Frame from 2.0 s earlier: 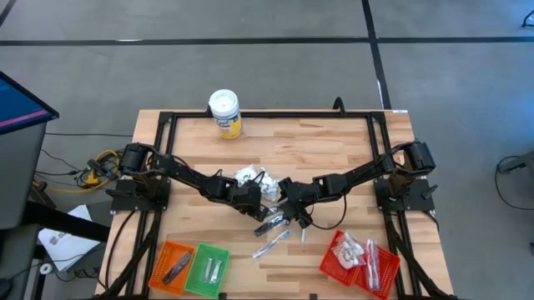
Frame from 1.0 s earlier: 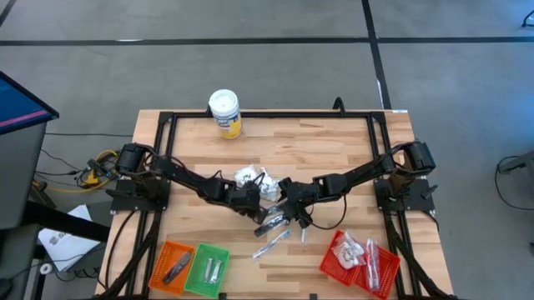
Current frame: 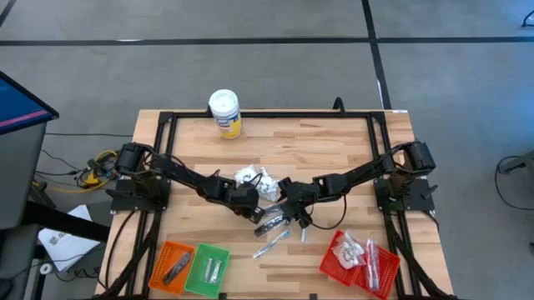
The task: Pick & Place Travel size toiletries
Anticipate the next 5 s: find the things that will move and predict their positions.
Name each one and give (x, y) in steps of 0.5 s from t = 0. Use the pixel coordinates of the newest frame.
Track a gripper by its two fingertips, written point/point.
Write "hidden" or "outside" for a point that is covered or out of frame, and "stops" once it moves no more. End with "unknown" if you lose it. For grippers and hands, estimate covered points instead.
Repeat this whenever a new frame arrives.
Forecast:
dark comb in clear wrapper: (273, 211) (272, 212) (272, 212) (272, 211) (271, 209) (269, 209) (268, 209) (267, 209) (265, 208) stops
robot's left gripper: (253, 214)/(253, 214) (251, 216)/(251, 216) (253, 216)/(253, 216) (254, 215)/(254, 215) (255, 215)/(255, 215) (258, 213)/(258, 213) (256, 214)/(256, 214) (258, 212)/(258, 212) (259, 212)/(259, 212) (259, 209)/(259, 209) (263, 192)/(263, 192)
robot's right gripper: (283, 214)/(277, 203) (282, 213)/(276, 203) (284, 214)/(278, 204) (282, 209)/(276, 199) (280, 208)/(274, 198) (277, 208)/(273, 200) (274, 207)/(271, 201) (273, 210)/(269, 203) (271, 208)/(268, 202) stops

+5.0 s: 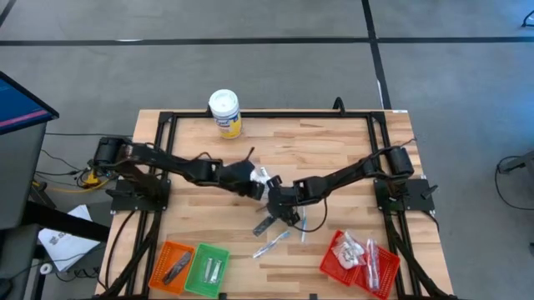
dark comb in clear wrapper: (262, 208) (254, 201) (234, 195) (218, 183) (210, 167) (214, 159) (218, 150) (239, 157) (250, 147) (246, 150) (241, 153)
robot's left gripper: (263, 192)/(263, 192) (253, 160)/(253, 160) (238, 152)/(238, 152) (232, 151)/(232, 151) (231, 150)/(231, 150) (216, 136)/(216, 136) (202, 136)/(202, 136) (218, 146)/(218, 146) (224, 145)/(223, 145) (230, 144)/(225, 149) (237, 145)/(233, 150)
robot's right gripper: (272, 204)/(272, 203) (254, 197)/(254, 196) (239, 196)/(239, 195) (221, 187)/(221, 187) (215, 170)/(215, 169) (220, 151)/(220, 150) (222, 153)/(222, 152) (241, 161)/(242, 160) (247, 147)/(247, 147) (238, 156)/(238, 156) (237, 157)/(237, 157)

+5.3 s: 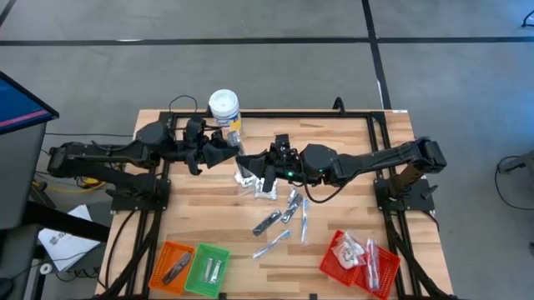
dark comb in clear wrapper: (239, 155) (239, 155) (239, 157) (237, 165) (230, 178) (224, 196) (213, 213) (202, 241) (171, 273) (175, 271) (176, 269)
robot's left gripper: (242, 147)/(238, 152) (241, 150)/(241, 151) (240, 153)/(240, 153) (240, 160)/(240, 160) (232, 173)/(232, 173) (228, 192)/(228, 192) (216, 210)/(216, 211) (206, 237)/(207, 237) (175, 269)/(175, 269) (168, 264)/(168, 264) (170, 262)/(170, 262)
robot's right gripper: (237, 158)/(237, 158) (237, 158)/(237, 157) (237, 158)/(238, 155) (236, 158)/(239, 153) (236, 158)/(239, 153) (236, 157)/(239, 152) (236, 160)/(238, 154) (236, 179)/(235, 172) (241, 202)/(238, 195) stops

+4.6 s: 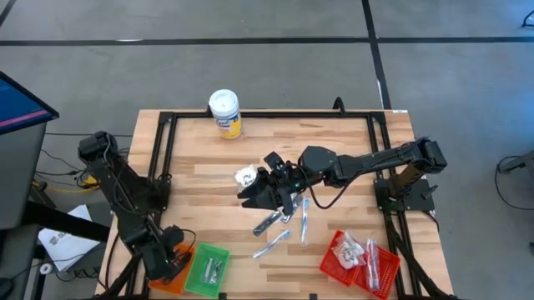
robot's left gripper: (168, 262)/(168, 262) (171, 262)/(171, 262) (174, 262)/(175, 262) (174, 262)/(175, 263) (171, 264)/(173, 266) (184, 256)/(184, 256) (209, 230)/(209, 230) (230, 198)/(230, 198) (247, 192)/(247, 192) (250, 195)/(254, 196) (247, 197)/(255, 196)
robot's right gripper: (242, 204)/(238, 197) (242, 205)/(239, 198) (242, 205)/(238, 198) (242, 205)/(238, 198) (242, 205)/(238, 198) (241, 202)/(238, 195) (241, 199)/(238, 192) (245, 210)/(241, 202) (254, 205)/(253, 199) (275, 170)/(275, 168) (276, 144)/(275, 146)

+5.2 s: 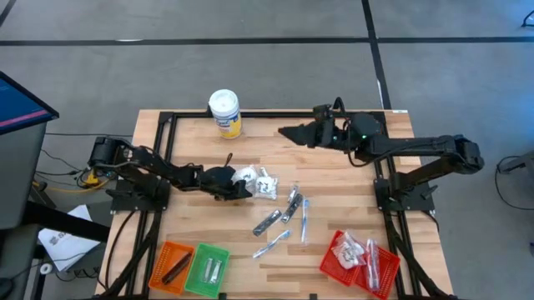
robot's left gripper: (246, 196)/(252, 195) (246, 192)/(252, 191) (256, 193)/(262, 192) (256, 195)/(261, 195) (257, 193)/(258, 194) (240, 187)/(240, 187) (254, 207)/(254, 207) (267, 221)/(267, 221) (259, 220)/(259, 220) stops
robot's right gripper: (283, 128)/(278, 130) (279, 137)/(276, 138) (279, 135)/(276, 136) (279, 135)/(276, 136) (279, 135)/(276, 136) (278, 135)/(276, 136) (278, 135)/(276, 136) (278, 151)/(275, 150) (285, 194)/(282, 190) (288, 215)/(290, 209) (288, 232)/(290, 224)

